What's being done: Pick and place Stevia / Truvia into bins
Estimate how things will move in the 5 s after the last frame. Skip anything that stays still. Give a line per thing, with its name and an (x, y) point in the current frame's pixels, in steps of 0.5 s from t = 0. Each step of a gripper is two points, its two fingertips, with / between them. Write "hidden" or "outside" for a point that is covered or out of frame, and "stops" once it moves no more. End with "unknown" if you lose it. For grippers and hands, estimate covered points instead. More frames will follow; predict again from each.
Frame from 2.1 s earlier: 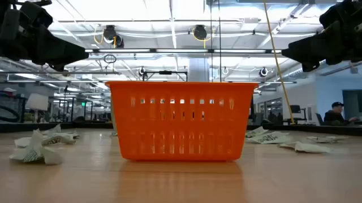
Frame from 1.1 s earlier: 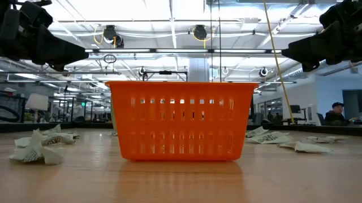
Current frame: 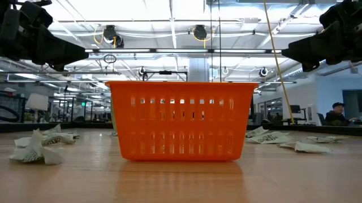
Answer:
robot's left gripper: (88, 55)/(84, 50) (88, 55)/(84, 50) (88, 55)/(84, 50) (89, 54)/(85, 50) (91, 56)/(89, 56) (90, 57)/(89, 54) (90, 57)/(89, 54) (91, 46)/(90, 41) (78, 67)/(77, 62) (57, 118)/(55, 119) (56, 127)/(53, 131)

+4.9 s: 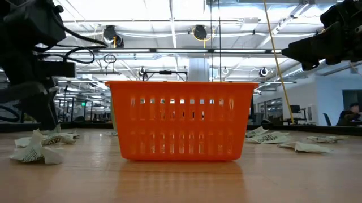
small crumpled sweetener packet: (51, 131) (51, 133) (50, 133) (101, 102) (154, 85) (166, 140) stops
robot's left gripper: (56, 126)/(54, 129) (59, 131)/(57, 135) (58, 133)/(58, 133) (111, 94)/(111, 94) (160, 83)/(159, 83) (175, 78)/(174, 74) (184, 76)/(186, 75) (156, 51)/(154, 47) outside outside outside

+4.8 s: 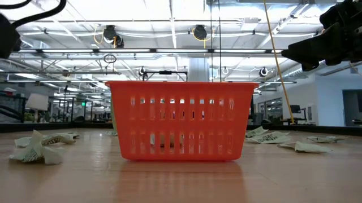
crumpled sweetener packet: hidden hidden hidden hidden (134, 46) (166, 79) (177, 96) (189, 123) (196, 140) stops
robot's left gripper: outside outside outside (76, 42)/(75, 42) (153, 34)/(153, 34) (178, 80)/(177, 80) (181, 80)/(180, 78) (174, 59)/(172, 55) (150, 41)/(150, 39) (156, 42)/(157, 43) (156, 44)/(158, 45)
robot's right gripper: (290, 54)/(284, 58) (290, 55)/(284, 58) (290, 55)/(284, 58) (290, 55)/(284, 58) (290, 55)/(284, 58) (290, 55)/(284, 58) (290, 55)/(284, 58) (290, 53)/(284, 57) (288, 39)/(282, 44) (286, 3)/(276, 8) outside

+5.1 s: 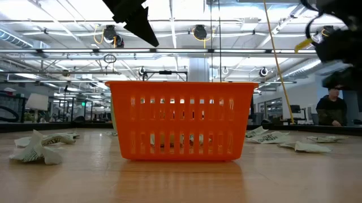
crumpled sweetener packet: hidden hidden hidden hidden (198, 50) (181, 92) (161, 143) stops
robot's left gripper: (156, 44)/(158, 45) (157, 45)/(158, 46) (155, 45)/(157, 46) (149, 31)/(152, 34) (143, 21)/(148, 22) (142, 24)/(146, 25) (139, 28)/(143, 28) (140, 28)/(145, 28) (140, 34)/(145, 35) (141, 37)/(146, 37) (141, 37)/(146, 37)
robot's right gripper: outside outside outside outside (200, 43)/(200, 43) (197, 58)/(193, 59) (323, 11)/(298, 26) outside outside outside (283, 61)/(282, 61)

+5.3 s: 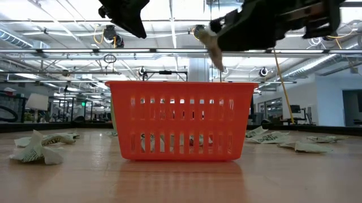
crumpled sweetener packet: (212, 48) (202, 54) (193, 124) (191, 143) stops
peaked crumpled sweetener packet: (36, 151) (36, 151) (36, 151) (36, 151) (36, 151) (36, 151) (43, 150) (88, 115) (156, 56) (162, 109) (165, 139)
robot's left gripper: (141, 36)/(146, 37) (142, 38)/(146, 39) (138, 45)/(140, 42) (88, 54)/(79, 43) (70, 118)/(48, 108) (47, 132)/(26, 125) (42, 161)/(19, 165) (65, 129)/(63, 128) (159, 61)/(159, 60) (171, 93)/(171, 91) (134, 99)/(130, 95)
robot's right gripper: (212, 50)/(212, 50) (200, 63)/(200, 63) (208, 52)/(195, 54) (190, 62)/(184, 58) (202, 51)/(199, 46) (205, 50)/(201, 45) (205, 52)/(202, 46) (205, 52)/(202, 47) (209, 59)/(206, 54) (213, 64)/(210, 59) (214, 65)/(211, 60)

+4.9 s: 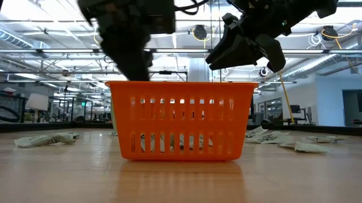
crumpled sweetener packet: (196, 140) (196, 140) (196, 140) (196, 140) (196, 140) (218, 140) (207, 142) stops
crumpled sweetener packet: (161, 143) (161, 143) (161, 143) (161, 143) (161, 143) (192, 141) (183, 143) stops
crumpled sweetener packet: (191, 143) (191, 143) (191, 143) (191, 143) (191, 143) (213, 142) (202, 143) stops
peaked crumpled sweetener packet: (165, 139) (165, 139) (165, 139) (165, 139) (165, 139) (187, 138) (176, 140) stops
long creased sweetener packet: (45, 140) (45, 140) (46, 141) (59, 137) (88, 127) (150, 73) (169, 139) stops
orange plastic basket: (182, 120) (182, 120) (182, 120) (182, 120) (182, 120) (189, 119) (185, 120) stops
robot's left gripper: (151, 96)/(149, 92) (70, 106)/(69, 103) (47, 133)/(47, 135) (52, 143)/(51, 145) (92, 130)/(92, 130) (155, 76)/(154, 75) (167, 84)/(167, 82) (148, 88)/(147, 86) (75, 108)/(74, 110) (67, 132)/(62, 139) (66, 140)/(63, 143)

